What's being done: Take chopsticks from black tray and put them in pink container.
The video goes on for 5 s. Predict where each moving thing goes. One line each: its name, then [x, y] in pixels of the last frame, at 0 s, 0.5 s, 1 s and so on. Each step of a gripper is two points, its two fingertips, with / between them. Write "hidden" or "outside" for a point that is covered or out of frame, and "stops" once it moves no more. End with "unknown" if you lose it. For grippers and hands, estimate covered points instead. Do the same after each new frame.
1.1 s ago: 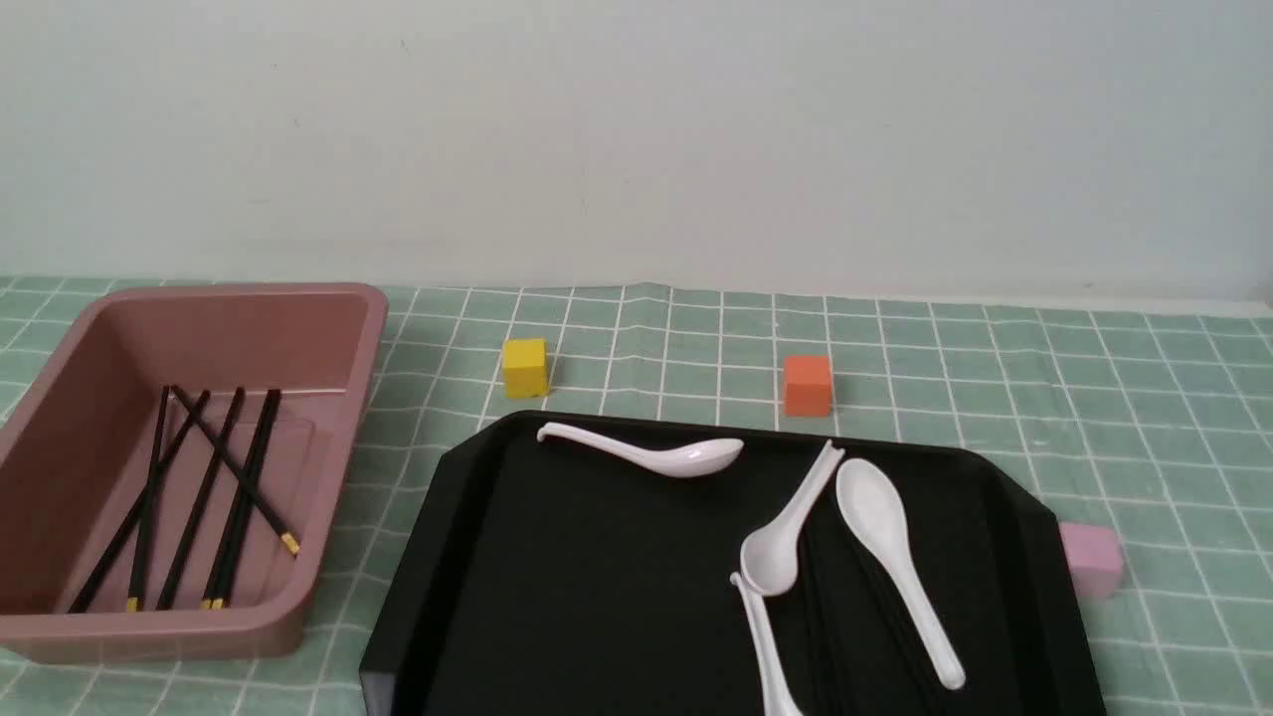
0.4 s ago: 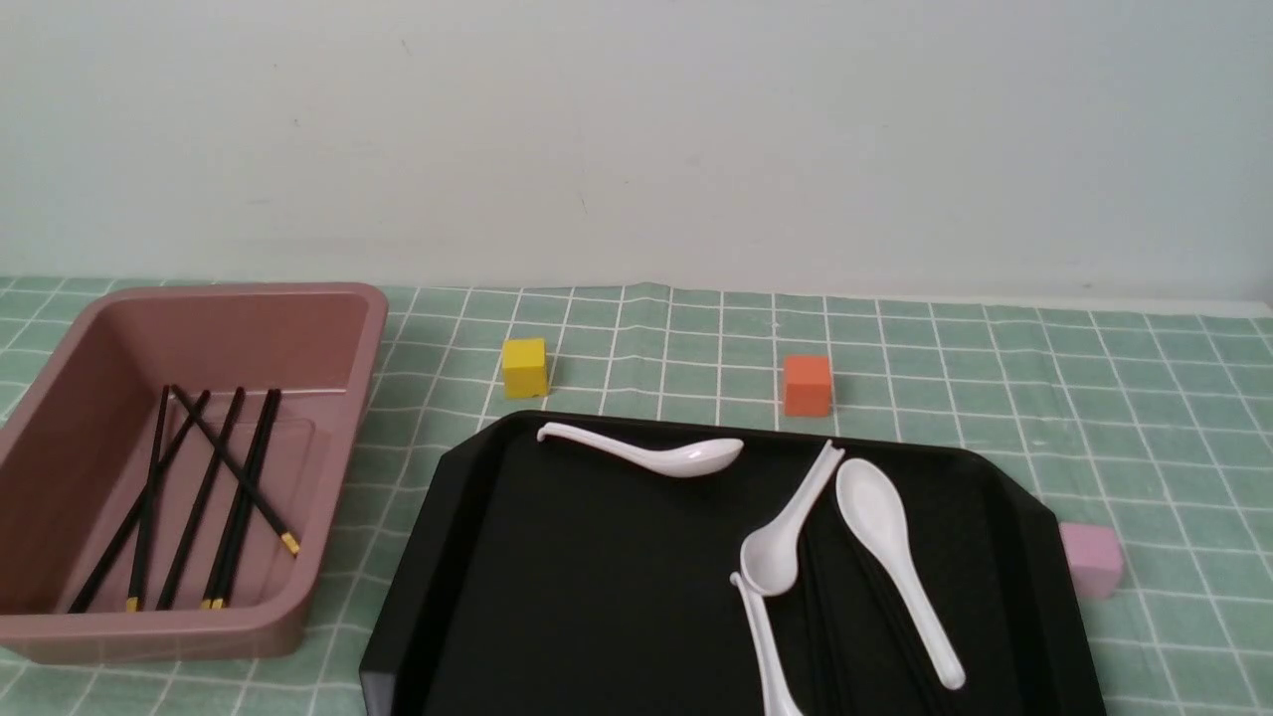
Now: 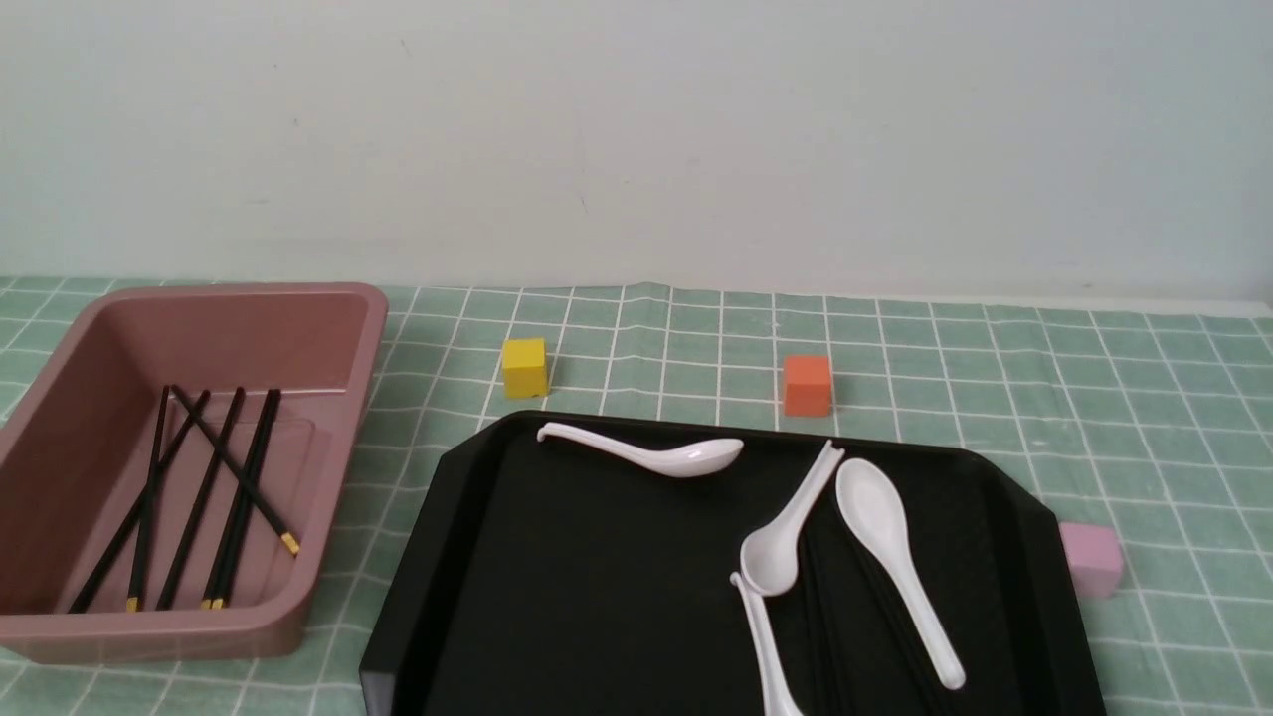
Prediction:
black chopsticks with gold bands: [821, 634] [821, 634] [821, 634] [821, 634] [821, 634] [821, 634] [821, 634] [821, 634] [782, 589] [574, 512] [248, 442]
robot's right gripper: outside outside outside outside [964, 595]/[994, 595] [807, 580]/[874, 577] [814, 584]/[874, 585] [828, 596]/[864, 596] [899, 594]/[923, 593] [405, 311]/[428, 313] [168, 338]/[195, 338]

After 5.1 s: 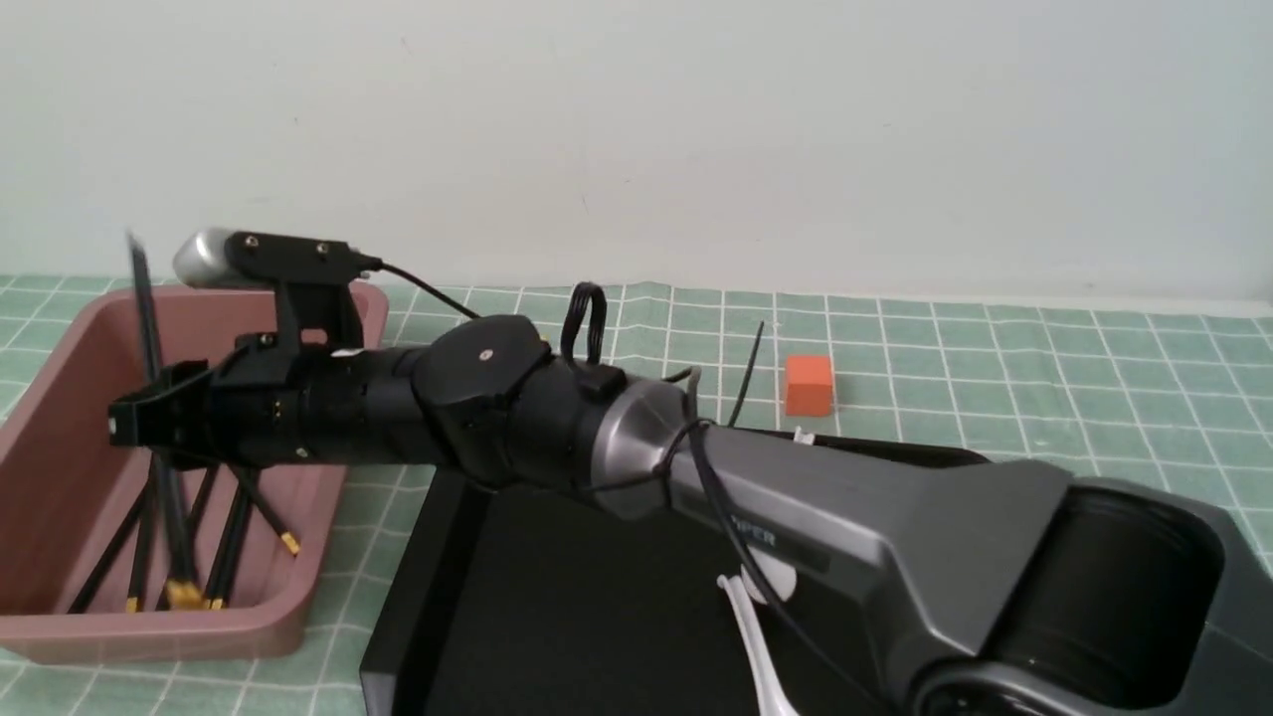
black chopsticks with gold bands: [161, 424] [209, 499] stops
robot's right gripper: [164, 337]/[208, 336] [291, 271]/[296, 270] [1158, 114]/[1159, 113] outside outside outside outside outside stops

